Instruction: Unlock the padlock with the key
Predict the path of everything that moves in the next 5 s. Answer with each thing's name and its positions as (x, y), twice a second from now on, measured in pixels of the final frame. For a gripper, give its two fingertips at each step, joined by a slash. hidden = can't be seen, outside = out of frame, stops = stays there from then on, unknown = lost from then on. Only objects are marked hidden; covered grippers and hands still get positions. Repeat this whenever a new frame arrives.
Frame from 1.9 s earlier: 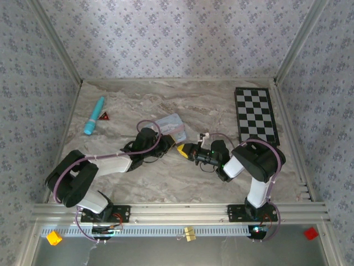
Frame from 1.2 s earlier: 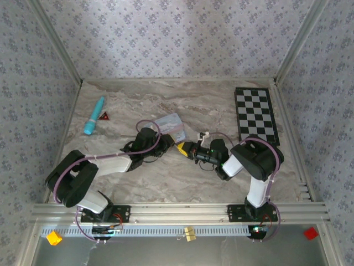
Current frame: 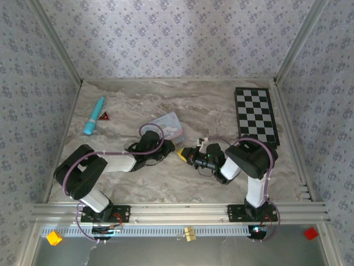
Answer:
robot's left gripper: (173, 148)/(175, 146) (175, 149)/(177, 147) (175, 151)/(179, 147) (176, 152)/(183, 147) (177, 152)/(182, 148) (177, 151)/(180, 149) (178, 148)/(180, 146) (178, 146)/(178, 145) stops

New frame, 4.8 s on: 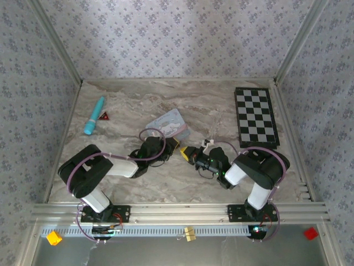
robot's right gripper: (182, 150)/(182, 150) (184, 149)/(184, 149) (182, 148)/(182, 148) (184, 146)/(184, 146) (187, 144)/(187, 144) (188, 143)/(188, 143) (187, 147)/(187, 147) (185, 149)/(185, 149) (180, 152)/(180, 152) (181, 149)/(181, 149) (180, 146)/(180, 146)

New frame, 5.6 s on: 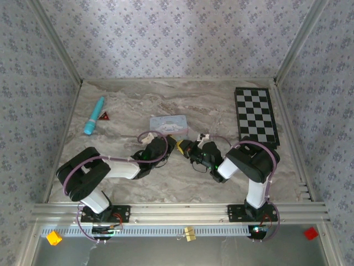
light blue cartoon tin box: (169, 131) (177, 136) (176, 136) (175, 137) (177, 138) (178, 139) (179, 140) (179, 139) (178, 137) (177, 135) (178, 134)
small black padlock: (175, 144) (178, 149) (175, 151) (172, 154) (174, 156) (175, 156) (175, 156) (175, 155) (175, 153) (175, 151) (178, 151)
small silver key: (178, 145) (181, 151) (178, 154) (174, 157) (175, 159) hidden hidden hidden hidden (177, 155) (180, 156)
robot's left gripper: (174, 142)/(175, 140) (178, 145)/(179, 143) (173, 147)/(174, 146) (172, 150)/(173, 149) (174, 154)/(175, 152) (175, 155)/(177, 154) (176, 155)/(177, 154) (176, 155)/(177, 153) (175, 152)/(176, 151) (174, 152)/(176, 150) (167, 153)/(176, 145)
robot's right gripper: (177, 143)/(177, 144) (184, 149)/(188, 156) (182, 154)/(189, 155) (183, 164)/(193, 153) (178, 168)/(184, 157) (177, 162)/(181, 156) (177, 161)/(180, 157) (178, 161)/(180, 159) (178, 158)/(178, 157) (177, 157)/(177, 157) (181, 158)/(181, 158)

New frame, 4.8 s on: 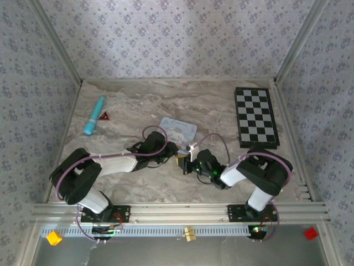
light blue cartoon tin box: (177, 135) (180, 133) (184, 131) (188, 129) (189, 128) (189, 127) (190, 127) stops
small black padlock: (176, 152) (181, 151) (189, 149) (195, 147) (196, 146) (197, 145) (198, 144) (204, 142) stops
small silver key: (178, 156) (184, 157) (191, 155) (196, 153) (197, 152) (197, 150) (198, 149) (204, 148) stops
robot's left gripper: (173, 154)/(177, 149) (153, 148)/(165, 140) (157, 138)/(171, 133) (170, 141)/(183, 138) (176, 150)/(189, 147) (163, 136)/(177, 132) (167, 136)/(179, 133) (172, 138)/(184, 135) stops
robot's right gripper: (178, 158)/(178, 158) (184, 158)/(184, 158) (190, 157)/(190, 157) (195, 154)/(196, 154) (199, 151)/(199, 151) (195, 151)/(195, 151) (198, 150)/(198, 150) (203, 149)/(203, 149) (205, 150)/(208, 152) (208, 144)/(213, 145) (206, 142)/(209, 143)

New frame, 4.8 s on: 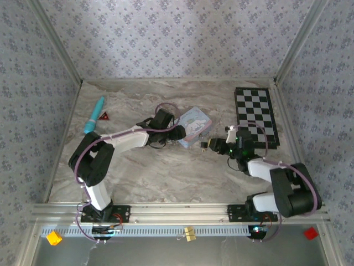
light blue cartoon tin box: (193, 127) (192, 127) (192, 127) (192, 127) (193, 128) (193, 128) (192, 127) (187, 124) (185, 124) stops
small black padlock: (203, 143) (202, 144) (202, 144) (200, 144) (199, 145) (201, 143) (202, 140) (203, 142) (193, 155) (183, 169) (181, 171)
small silver key: (204, 150) (203, 151) (202, 151) (199, 151) (198, 152) (199, 149) (200, 146) (202, 147) (194, 161) (185, 175) (183, 178)
robot's left gripper: (171, 138)/(182, 134) (170, 138)/(182, 135) (170, 138)/(181, 135) (171, 139)/(182, 135) (170, 139)/(182, 135) (171, 139)/(182, 134) (169, 139)/(180, 134) (159, 131)/(170, 126) (142, 129)/(157, 124) (119, 149)/(136, 145) (116, 152)/(134, 150)
robot's right gripper: (209, 141)/(214, 141) (204, 138)/(207, 139) (202, 140)/(204, 140) (199, 140)/(201, 140) (201, 140)/(201, 140) (201, 140)/(201, 140) (206, 135)/(206, 135) (207, 134)/(207, 134) (196, 152)/(196, 152) (182, 165)/(182, 165) (176, 171)/(176, 171)

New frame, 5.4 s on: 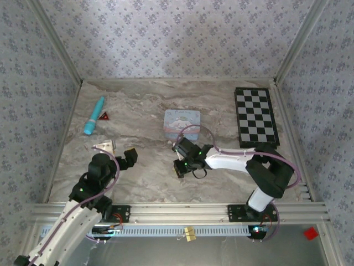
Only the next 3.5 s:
robot's left gripper: (115, 151)/(133, 149) (112, 151)/(131, 148) (110, 152)/(129, 148) (103, 139)/(124, 134) (95, 131)/(115, 128) stops
robot's right gripper: (177, 169)/(177, 169) (179, 168)/(180, 167) (186, 159)/(189, 158) (218, 135)/(229, 135) (239, 134)/(260, 137) (239, 135)/(259, 136) (236, 129)/(255, 129) (236, 128)/(255, 129)

